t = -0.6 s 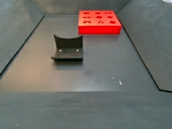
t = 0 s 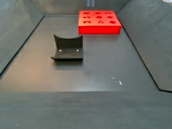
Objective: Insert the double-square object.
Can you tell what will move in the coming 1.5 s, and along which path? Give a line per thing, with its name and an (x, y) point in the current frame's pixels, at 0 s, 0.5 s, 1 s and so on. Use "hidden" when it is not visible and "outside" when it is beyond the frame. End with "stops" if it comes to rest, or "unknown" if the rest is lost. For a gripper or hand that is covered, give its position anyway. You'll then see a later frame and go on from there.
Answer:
blue-gray double-square peg: (91, 3) (87, 6) (87, 7) (88, 8)

